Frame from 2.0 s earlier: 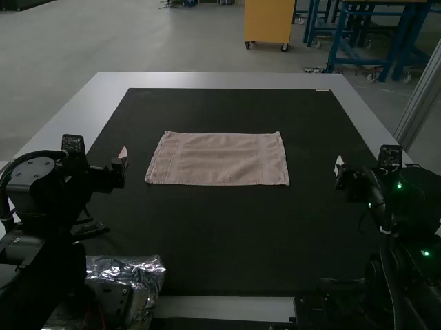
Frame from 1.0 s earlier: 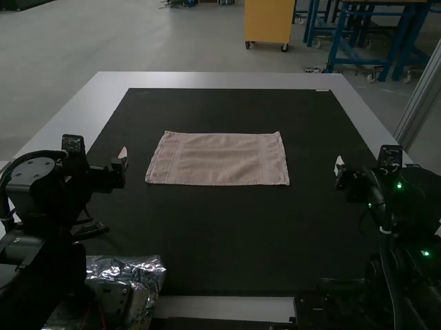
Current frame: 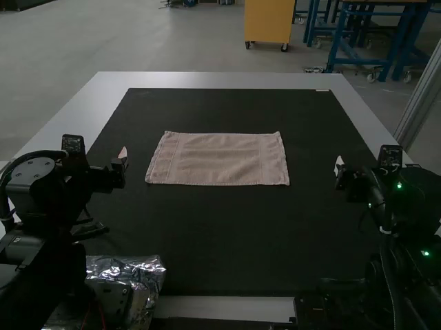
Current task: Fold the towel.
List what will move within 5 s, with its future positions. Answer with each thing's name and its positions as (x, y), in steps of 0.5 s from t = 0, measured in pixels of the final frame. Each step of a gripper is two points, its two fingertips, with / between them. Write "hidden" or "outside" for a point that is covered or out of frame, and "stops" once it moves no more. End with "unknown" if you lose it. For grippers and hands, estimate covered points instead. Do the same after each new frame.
left gripper: (124, 147)/(81, 148) (123, 144)/(80, 146) (123, 141)/(79, 143) (127, 138)/(91, 136) (132, 135)/(106, 127) (137, 132)/(121, 119) (150, 138)/(136, 129) (158, 141)/(147, 132) (165, 143)/(157, 135) (169, 143)/(162, 136) (170, 142)/(166, 137)
right gripper: (339, 156)/(382, 158) (341, 151)/(386, 153) (343, 145)/(389, 147) (337, 140)/(375, 139) (329, 136)/(356, 129) (321, 131)/(337, 120) (294, 149)/(307, 138) (284, 146)/(295, 137) (275, 146)/(286, 136) (268, 143)/(278, 134) (269, 142)/(276, 136)

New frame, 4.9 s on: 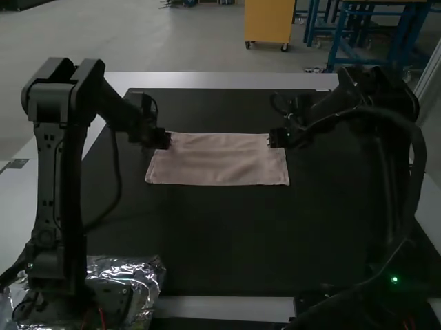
pink towel: (218, 159) (218, 159) (218, 159) (217, 164) (217, 170) (217, 175) (216, 175) (220, 176) (223, 177) (228, 176) (230, 176)
left gripper: (171, 142)/(165, 137) (167, 139)/(166, 136) (166, 136)/(165, 134) (158, 141)/(157, 138) (154, 152)/(153, 150) (155, 160)/(150, 157) (158, 151)/(145, 144) (158, 151)/(145, 144) (159, 149)/(146, 143) (160, 147)/(148, 141) (162, 145)/(150, 139)
right gripper: (267, 142)/(275, 135) (278, 140)/(280, 138) (278, 142)/(280, 140) (284, 149)/(286, 146) (286, 160)/(288, 157) (281, 165)/(286, 160) (271, 158)/(283, 150) (279, 169)/(285, 164) (275, 175)/(277, 172) (250, 173)/(252, 170) (227, 170)/(230, 168)

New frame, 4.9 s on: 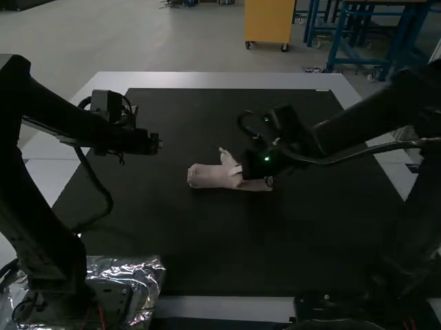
pink towel: (231, 176) (225, 174) (221, 173) stops
left gripper: (162, 144)/(150, 139) (162, 147)/(150, 141) (162, 148)/(150, 142) (161, 145)/(149, 139) (157, 132)/(143, 125) (145, 93)/(122, 85) (122, 50)/(80, 41) (107, 44)/(54, 33) (101, 64)/(45, 53) (94, 85)/(36, 72) (100, 104)/(47, 95)
right gripper: (231, 172)/(233, 169) (214, 165)/(216, 162) (199, 158)/(204, 153) (197, 152)/(212, 144) (211, 165)/(223, 159) (210, 166)/(222, 160) (243, 95)/(272, 88) (288, 59)/(331, 53) (326, 75)/(373, 73) (363, 90)/(415, 92) (363, 110)/(413, 112)

